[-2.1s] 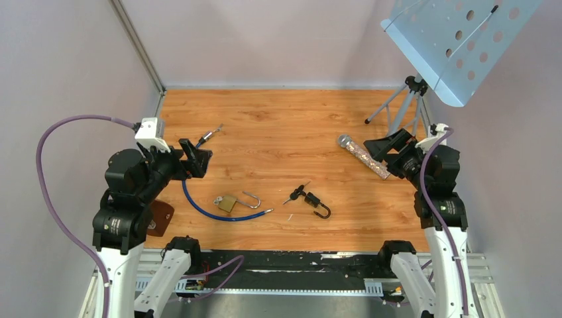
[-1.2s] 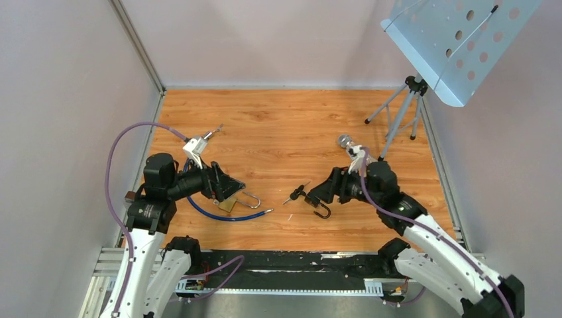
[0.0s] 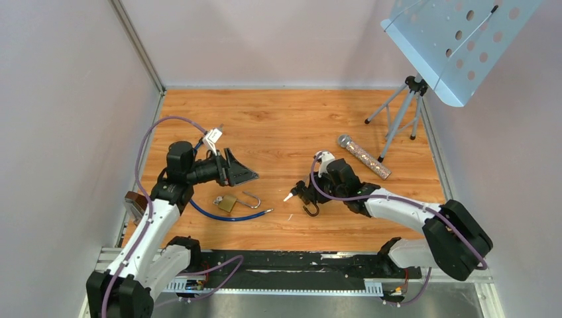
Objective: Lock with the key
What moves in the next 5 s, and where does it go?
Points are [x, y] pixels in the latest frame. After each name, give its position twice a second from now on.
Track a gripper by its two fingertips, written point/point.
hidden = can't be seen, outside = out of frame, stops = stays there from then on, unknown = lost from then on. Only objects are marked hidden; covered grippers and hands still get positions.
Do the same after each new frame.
black padlock: [308, 201] [303, 196] [296, 192] [292, 191] [292, 192] [290, 183] [284, 169] [283, 165] stops
bunch of black-headed keys: [297, 190] [290, 185] [281, 183] [274, 185] [270, 188] [269, 185] [264, 178] [260, 175] stops
robot's left gripper: [248, 174]/[257, 175] [252, 175]/[263, 177] [271, 155]/[277, 169] [285, 175]/[284, 192] [290, 188]/[289, 192] [290, 175]/[291, 180] [284, 166]/[285, 171] [284, 158]/[284, 170] [285, 160]/[283, 175] [286, 163]/[285, 170] [284, 159]/[285, 164]
robot's right gripper: [305, 196]/[309, 194] [304, 196]/[306, 195] [291, 180]/[293, 179] [289, 187]/[290, 186] [287, 185]/[289, 183] [290, 178]/[303, 167] [297, 173]/[303, 170] [295, 166]/[295, 166] [292, 165]/[293, 164] [292, 164]/[292, 163] [297, 166]/[302, 156]

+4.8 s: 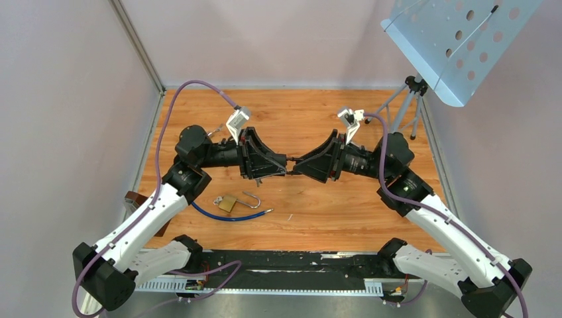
black padlock: [282, 164] [283, 154] [284, 153] [282, 152] [278, 153] [278, 161] [280, 167] stops
robot's left gripper: [286, 162]/[285, 168] [283, 153]/[284, 155] [285, 154]/[287, 152] [284, 157]/[285, 153] [281, 156]/[283, 152] [278, 159]/[280, 157] [281, 169]/[283, 169] [283, 169]/[284, 169] [282, 169]/[284, 170] [284, 169]/[285, 170] [284, 165]/[286, 166]
robot's right gripper: [294, 166]/[297, 160] [295, 164]/[301, 156] [296, 153]/[300, 152] [297, 153]/[298, 153] [292, 153]/[292, 153] [287, 155]/[288, 155] [293, 176]/[295, 174] [295, 174]/[296, 174] [294, 175]/[294, 175] [291, 175]/[292, 175] [289, 173]/[289, 173]

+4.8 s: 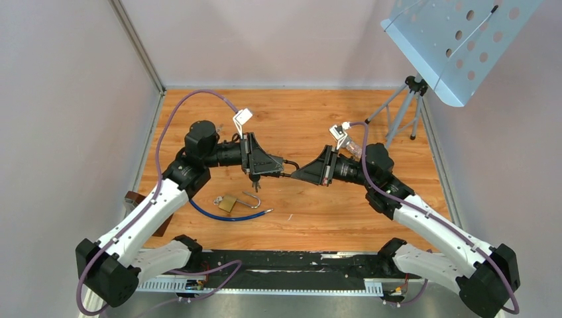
black padlock: [278, 167] [280, 163] [284, 166] [287, 169] [286, 168] [285, 166] [284, 164] [283, 162] [283, 158] [286, 155] [293, 160]
bunch of black-headed keys: [255, 177] [260, 177] [263, 180] [266, 182] [264, 181] [264, 179] [264, 177] [265, 175] [267, 172] [272, 168] [279, 172]
robot's left gripper: [284, 168]/[286, 169] [285, 163]/[288, 164] [292, 170]/[294, 169] [289, 169]/[292, 167] [289, 169]/[292, 167] [289, 167]/[291, 165] [289, 166]/[291, 164] [289, 165]/[291, 163] [288, 160]/[291, 159] [295, 155]/[298, 154] [299, 158]/[302, 157]
robot's right gripper: [289, 175]/[289, 175] [292, 170]/[292, 170] [293, 167]/[296, 168] [303, 164]/[306, 164] [303, 169]/[305, 169] [301, 167]/[302, 167] [299, 166]/[300, 166] [295, 164]/[295, 164] [292, 158]/[292, 158] [298, 154]/[298, 154] [303, 159]/[303, 159]

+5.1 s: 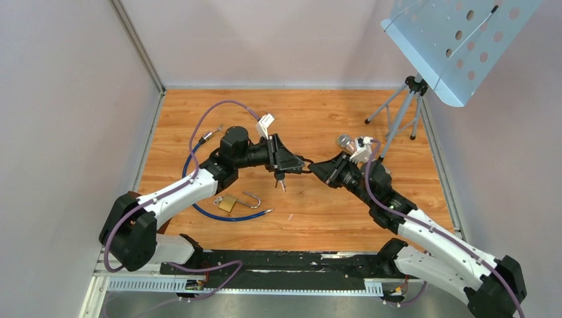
black padlock: [295, 164] [295, 157] [297, 151] [297, 153] [299, 159] [301, 162] [305, 163] [313, 148] [313, 161] [308, 151] [305, 144]
bunch of black-headed keys: [280, 176] [278, 170] [278, 166] [276, 169] [270, 177] [274, 178] [274, 179] [271, 168] [284, 137] [288, 139] [291, 143]
robot's left gripper: [301, 164]/[304, 163] [299, 157]/[301, 155] [301, 150]/[301, 147] [299, 152]/[300, 149] [287, 160]/[290, 162] [284, 168]/[284, 171] [280, 172]/[280, 172] [275, 163]/[275, 163] [286, 131]/[286, 131] [296, 132]/[297, 131] [282, 136]/[295, 134]
robot's right gripper: [308, 166]/[309, 167] [313, 162]/[320, 167] [304, 154]/[305, 156] [301, 149]/[301, 149] [307, 154]/[307, 154] [309, 157]/[309, 156] [312, 158]/[313, 158] [323, 145]/[323, 145] [317, 157]/[318, 157] [310, 138]/[311, 139] [307, 136]/[313, 140]

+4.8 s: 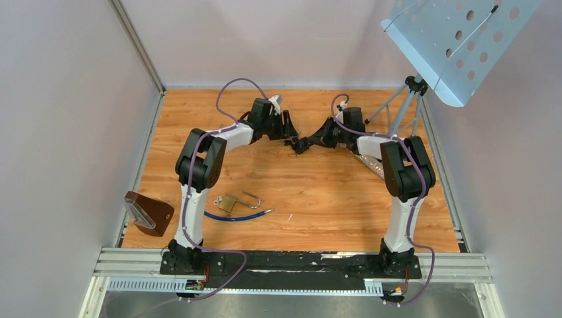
brass long-shackle padlock: [234, 203] [234, 203] [234, 203] [234, 203] hidden hidden hidden hidden [263, 180] [267, 182] [268, 187]
robot's left gripper: [287, 136]/[298, 135] [259, 127]/[278, 126] [218, 135]/[243, 131] [183, 152]/[212, 146] [181, 158]/[210, 153] [180, 158]/[209, 153] [183, 159]/[211, 155] [188, 159]/[216, 156] [213, 153]/[237, 150] [245, 169]/[264, 169] [266, 179]/[272, 180]
robot's right gripper: [309, 139]/[310, 140] [312, 134]/[326, 141] [260, 166]/[277, 159] [233, 207]/[247, 195] [224, 208]/[237, 192] [221, 204]/[231, 192] [225, 205]/[239, 191] [232, 205]/[241, 195] [256, 191]/[265, 179] [260, 186]/[269, 172] [259, 194]/[267, 179]

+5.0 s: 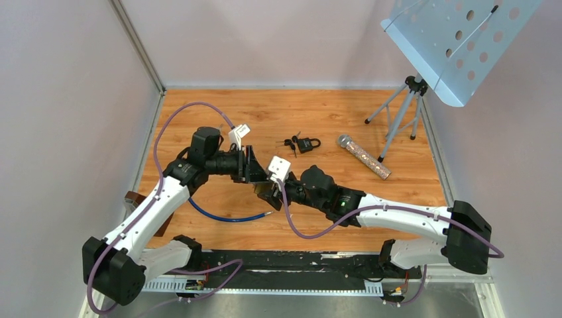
brass long-shackle padlock: [268, 187] [267, 186] [267, 184] [267, 179] [266, 174] [267, 173] [266, 174] [265, 174] [264, 173] [264, 170] [263, 168]
robot's left gripper: [265, 180]/[272, 180] [264, 184]/[270, 185] [267, 191]/[270, 191] [267, 190]/[269, 190] [264, 179]/[267, 179] [264, 180]/[265, 180] [263, 179]/[264, 179] [261, 179]/[262, 180] [261, 178]/[261, 180] [259, 175]/[261, 177] [262, 171]/[264, 173]
robot's right gripper: [259, 194]/[266, 179] [260, 196]/[266, 181] [261, 192]/[268, 176] [259, 193]/[267, 177] [283, 182]/[299, 163] [295, 188]/[303, 174] [286, 179]/[287, 177] [285, 187]/[286, 186] [283, 188]/[283, 187] [279, 185]/[279, 184] [277, 180]/[277, 180]

